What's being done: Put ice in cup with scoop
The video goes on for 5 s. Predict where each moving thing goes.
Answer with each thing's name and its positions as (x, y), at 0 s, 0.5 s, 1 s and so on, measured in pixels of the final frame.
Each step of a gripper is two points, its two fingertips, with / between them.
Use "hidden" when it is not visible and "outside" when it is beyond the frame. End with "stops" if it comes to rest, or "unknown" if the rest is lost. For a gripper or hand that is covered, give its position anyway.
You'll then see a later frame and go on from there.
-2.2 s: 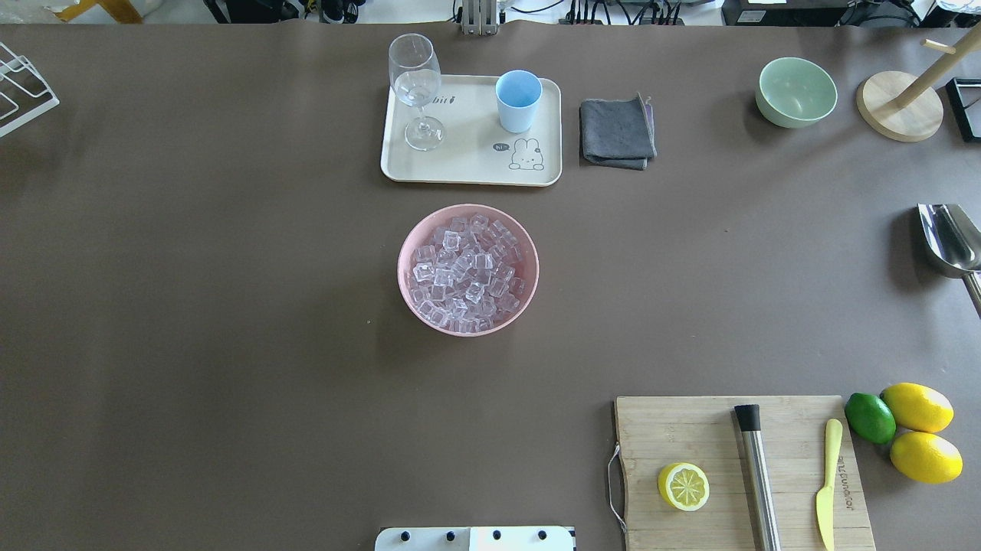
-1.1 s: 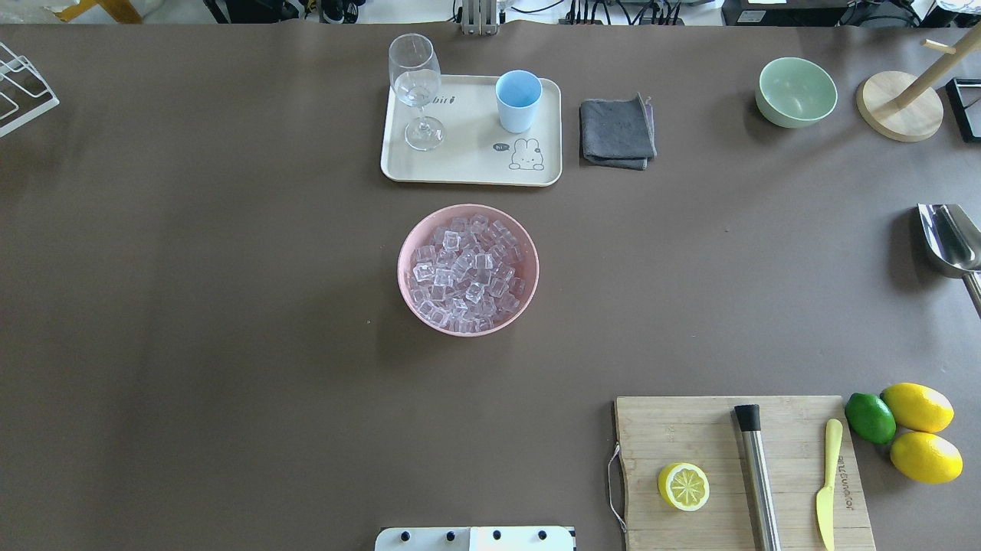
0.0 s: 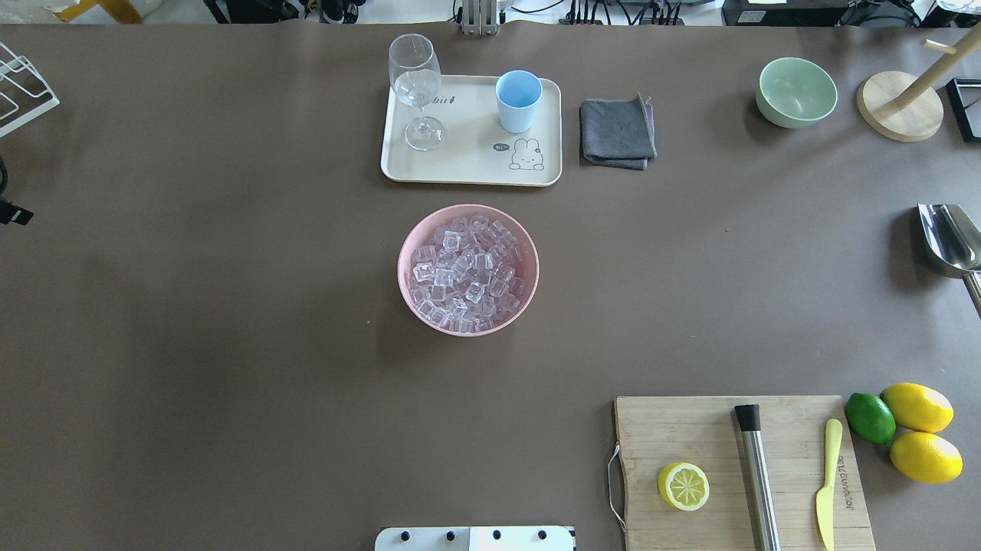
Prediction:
metal scoop: (953, 253) (953, 253) (953, 253) (953, 253) (953, 253) (947, 246) (934, 232) (911, 206) (873, 161) (835, 116) (783, 113)
robot's left gripper: outside/(29, 220) (75, 170)/(97, 214) (213, 198)/(221, 247) (318, 237)/(318, 289) (373, 255)/(372, 308) (392, 247)/(394, 301) (391, 247)/(394, 300) (391, 248)/(394, 300) (399, 259)/(408, 309) stops
robot's right gripper: outside (963, 280)/outside (957, 300)/outside (966, 309)/outside (964, 312)/outside (952, 314)/outside (953, 318)/(966, 317) (963, 262)/(974, 256) (943, 204)/(952, 194) (896, 177)/(904, 166) (834, 168)/(844, 157)

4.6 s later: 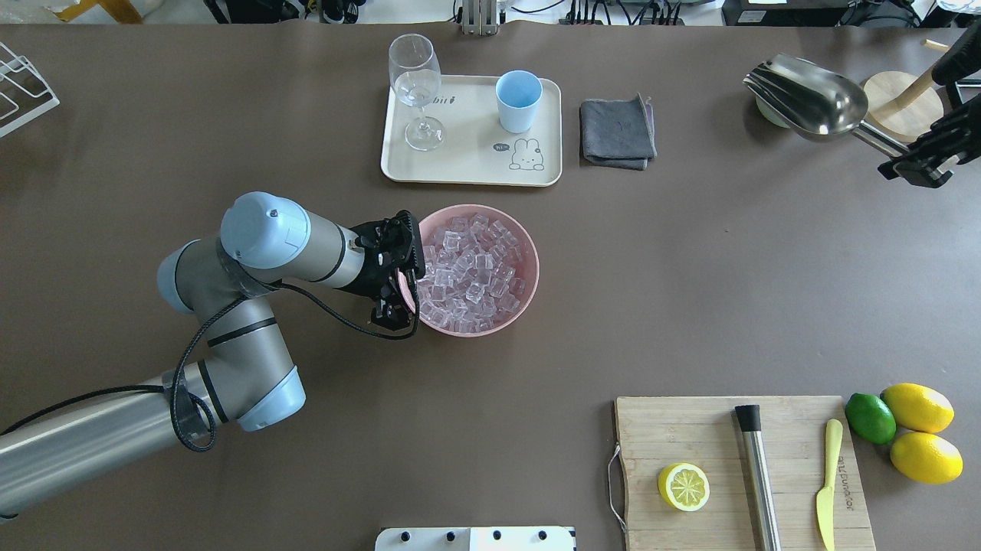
metal scoop: (828, 107) (771, 114) (721, 133) (680, 169) (645, 203) (616, 236) (585, 247) (548, 252) (530, 254) (517, 257) (509, 259)
robot's right gripper: (882, 172)/(890, 161) (827, 168)/(836, 156) (789, 177)/(796, 163) (752, 198)/(756, 184) (727, 217)/(729, 202) (696, 244)/(698, 228) (668, 251)/(668, 234) (629, 247)/(629, 231) (598, 247)/(598, 231) (567, 246)/(567, 231) (575, 255)/(574, 241)

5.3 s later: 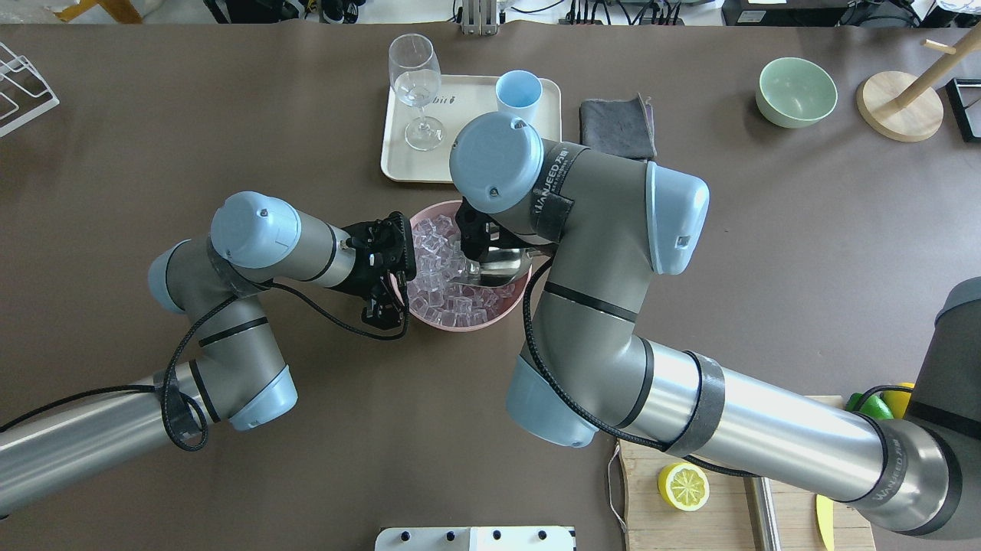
metal scoop: (506, 260) (502, 255) (499, 254) (494, 246) (489, 238) (485, 229) (534, 167) (581, 109) (590, 91) (583, 100) (581, 108)
clear ice cubes: (449, 263) (444, 257) (443, 254) (448, 243) (453, 231) (459, 219) (508, 154) (556, 96) (566, 78) (558, 91) (554, 101)
robot's left gripper: (400, 261)/(406, 312) (398, 261)/(403, 313) (399, 262)/(404, 314) (398, 261)/(404, 313) (395, 259)/(400, 310) (392, 259)/(397, 311) (394, 260)/(399, 311) (381, 253)/(386, 304) (341, 248)/(345, 300) (284, 227)/(290, 277) (197, 182)/(215, 228)
robot's right gripper: (580, 258)/(580, 244) (568, 267)/(569, 254) (555, 278)/(557, 265) (550, 280)/(554, 267) (551, 289)/(556, 277) (550, 281)/(556, 270) (592, 226)/(599, 215) (640, 166)/(649, 157) (629, 144)/(637, 136) (633, 154)/(642, 145) (634, 153)/(642, 143)

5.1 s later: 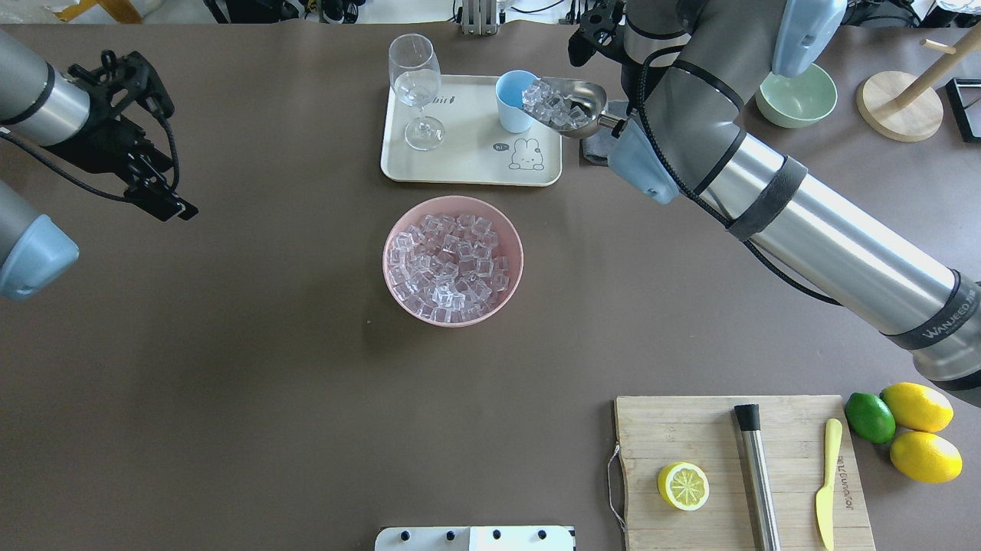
metal scoop: (581, 110) (579, 104) (576, 98) (572, 92) (570, 85) (585, 83) (645, 90) (780, 128) (865, 191) (891, 243) (894, 256)
clear ice cubes: (553, 104) (552, 101) (547, 96) (540, 92) (531, 91) (521, 95) stops
robot's left gripper: (165, 169)/(187, 212) (19, 136)/(56, 171) outside outside outside outside outside outside stops
robot's right gripper: (636, 153)/(644, 143) (640, 144)/(647, 134) (643, 131)/(650, 121) (646, 120)/(653, 109) (648, 110)/(653, 99) (648, 100)/(654, 88) (682, 121)/(689, 109) (826, 184)/(838, 176) (907, 247)/(921, 245) (979, 258)/outside outside

